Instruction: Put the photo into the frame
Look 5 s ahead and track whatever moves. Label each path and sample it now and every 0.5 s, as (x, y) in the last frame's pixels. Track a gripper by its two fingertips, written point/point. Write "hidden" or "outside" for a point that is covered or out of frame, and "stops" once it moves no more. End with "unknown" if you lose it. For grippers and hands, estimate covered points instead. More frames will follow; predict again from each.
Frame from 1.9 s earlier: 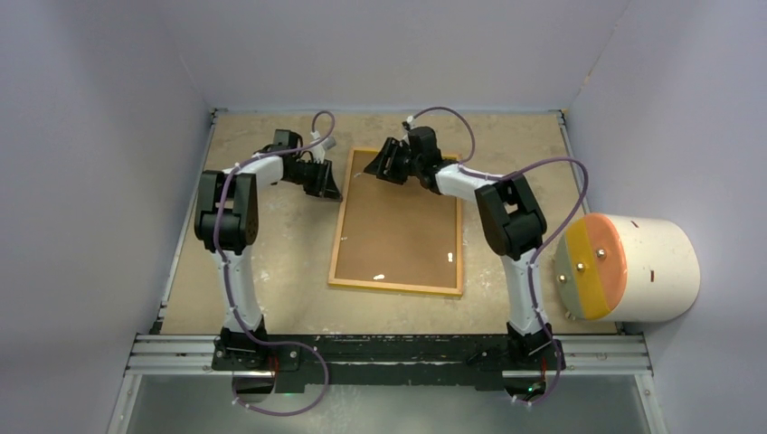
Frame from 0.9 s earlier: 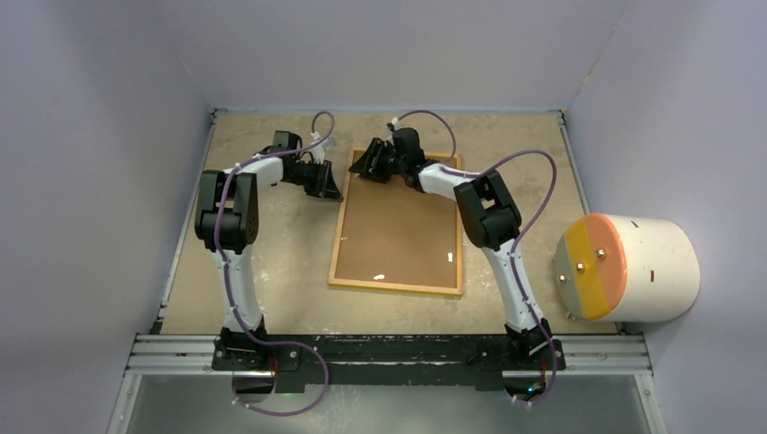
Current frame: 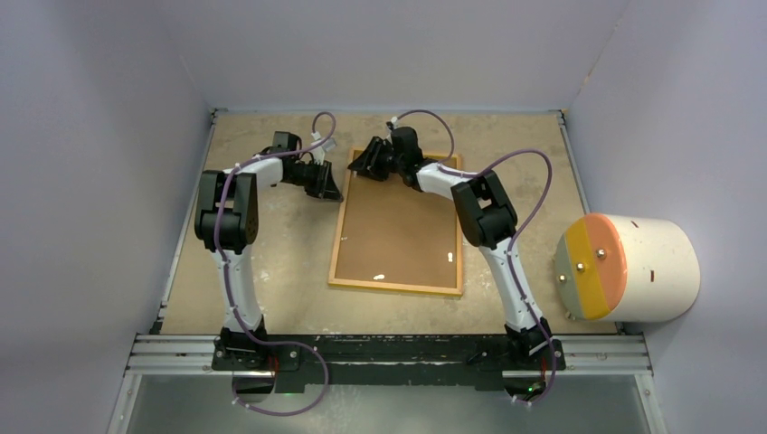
yellow wooden picture frame with photo: (400, 218) (400, 218) (401, 219) (401, 219) (401, 218) (401, 218) (399, 215) (383, 223) (378, 236) (380, 237) (384, 240)
robot's left gripper: (342, 198)/(344, 199) (342, 198)/(344, 199) (342, 199)/(343, 199) (340, 201)/(343, 202) (332, 213)/(337, 217) (324, 228)/(331, 237) (342, 244)/(347, 258) (365, 265)/(365, 288) (309, 187)/(319, 211) (277, 212)/(288, 220) (305, 232)/(312, 241)
robot's right gripper: (349, 169)/(357, 173) (346, 169)/(352, 173) (346, 170)/(351, 174) (340, 169)/(349, 174) (370, 164)/(385, 168) (443, 170)/(466, 183) (429, 160)/(447, 173) (355, 155)/(378, 163) (418, 140)/(444, 152) (447, 225)/(475, 239) (447, 212)/(474, 227)

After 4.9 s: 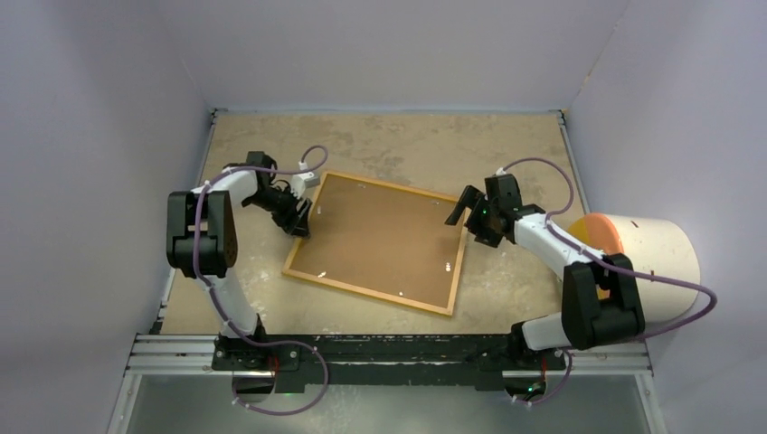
robot's left gripper: (302, 227)/(310, 236) (300, 236)/(304, 241) (309, 234)/(312, 236) (310, 235)/(311, 236) (310, 235)/(311, 236) (310, 235)/(311, 236) (309, 236)/(311, 236) (309, 236)/(311, 237) (302, 235)/(305, 239) (303, 240)/(306, 246) (300, 253)/(304, 259)
robot's right gripper: (448, 222)/(475, 237) (416, 180)/(441, 191) (329, 213)/(349, 216) (316, 215)/(333, 219) (310, 218)/(325, 222) (307, 218)/(322, 223) (306, 218)/(321, 223) (307, 214)/(325, 221) (448, 171)/(470, 190) (456, 207)/(480, 225) (418, 166)/(441, 181)

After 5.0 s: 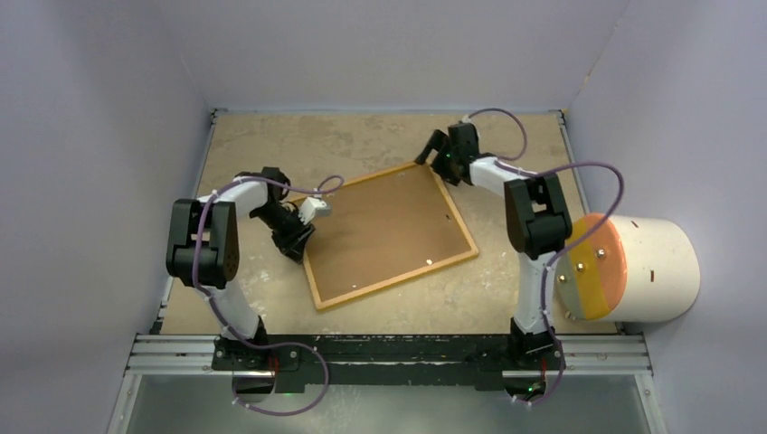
yellow wooden picture frame with photo: (378, 229) (374, 233) (377, 235) (381, 239) (386, 241) stops
robot's left gripper: (301, 255)/(304, 261) (326, 266)/(325, 281) (281, 218)/(287, 225) (299, 236)/(302, 241) (319, 255)/(321, 260) (322, 247)/(325, 250) (322, 247)/(325, 249) (322, 247)/(325, 249) (322, 247)/(325, 249) (317, 240)/(320, 242) (319, 218)/(323, 219)
robot's right gripper: (414, 163)/(437, 178) (371, 146)/(396, 155) (422, 186)/(449, 199) (420, 226)/(444, 242) (429, 184)/(453, 199) (352, 238)/(371, 240) (318, 262)/(335, 262) (317, 266)/(334, 266) (314, 264)/(330, 265) (324, 236)/(343, 238) (328, 188)/(345, 193)

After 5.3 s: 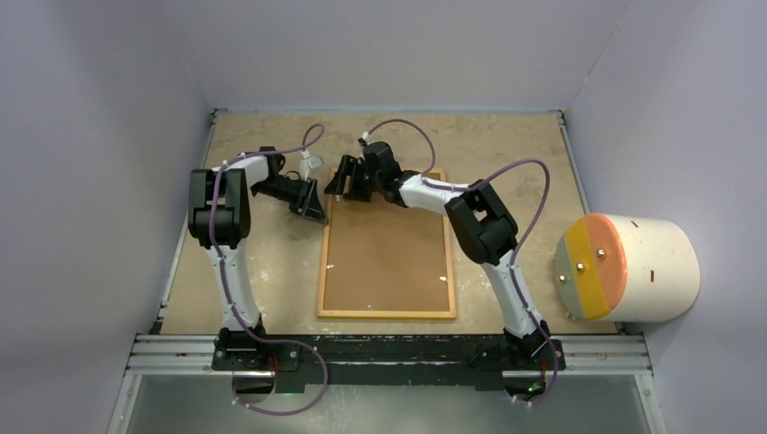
yellow wooden picture frame with photo: (387, 241) (387, 241) (387, 241) (387, 241) (387, 241) (399, 235) (397, 227) (390, 220) (383, 213) (384, 213) (395, 222)
robot's left gripper: (325, 219)/(328, 220) (326, 219)/(329, 220) (326, 219)/(328, 220) (324, 220)/(328, 222) (318, 239)/(322, 244) (328, 248)/(331, 254) (347, 277)/(351, 286) (342, 246)/(344, 264) (289, 184)/(296, 189) (304, 186)/(310, 188) (316, 192)/(318, 192)
robot's right gripper: (326, 192)/(343, 197) (323, 190)/(338, 195) (322, 192)/(335, 197) (324, 189)/(342, 196) (437, 156)/(460, 174) (416, 168)/(437, 182) (338, 154)/(358, 161) (333, 168)/(355, 175) (351, 159)/(371, 167) (356, 176)/(375, 183) (355, 177)/(372, 185)

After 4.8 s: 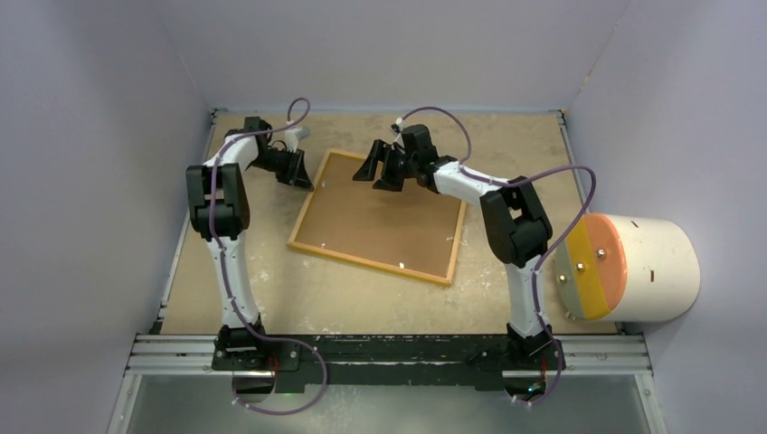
yellow wooden picture frame with photo: (385, 213) (416, 238) stops
robot's left gripper: (313, 188)/(314, 189) (334, 222)/(336, 222) (335, 224)/(336, 224) (335, 224)/(336, 224) (335, 224)/(336, 224) (335, 223)/(336, 224) (317, 217)/(327, 221) (292, 203)/(310, 215) (281, 192)/(302, 207) (284, 178)/(302, 202) (289, 193)/(291, 232)
robot's right gripper: (355, 178)/(373, 186) (353, 190)/(370, 198) (338, 209)/(353, 214) (334, 209)/(348, 215) (331, 210)/(345, 216) (331, 210)/(345, 216) (354, 228)/(374, 224) (376, 297)/(392, 277) (378, 299)/(386, 284) (374, 288)/(374, 288) (358, 253)/(358, 252)

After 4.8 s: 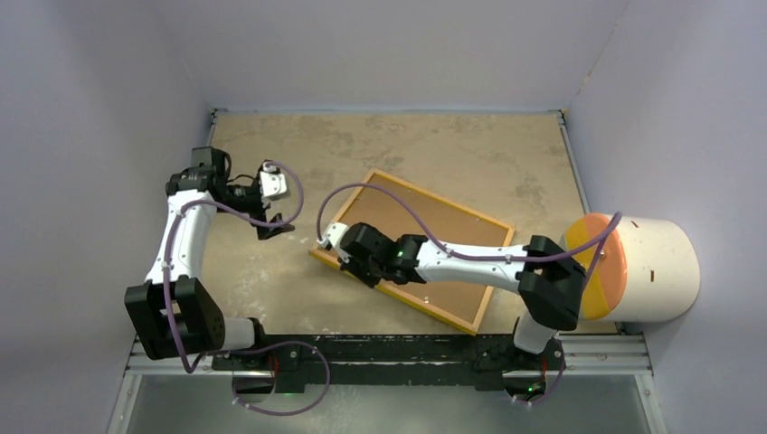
yellow wooden picture frame with photo: (418, 245) (410, 228) (405, 222) (405, 218) (405, 216) (405, 216) (404, 209) (403, 206) (402, 169) (425, 159) (408, 190)
robot's left gripper: (288, 191)/(295, 226) (306, 200)/(299, 240) (320, 189)/(309, 216) (315, 189)/(310, 199) (314, 184)/(311, 193) (314, 185)/(311, 193) (312, 176)/(309, 185) (304, 144)/(303, 180) (249, 96)/(275, 132) (254, 122)/(282, 150) (263, 154)/(289, 177)
robot's right gripper: (361, 272)/(362, 272) (353, 230)/(353, 230) (341, 221)/(342, 221) (339, 216)/(343, 212) (360, 217)/(375, 197) (370, 242)/(383, 215) (383, 223)/(388, 214) (383, 213)/(388, 206) (383, 146)/(390, 142) (442, 119)/(448, 120) (439, 194)/(443, 197)

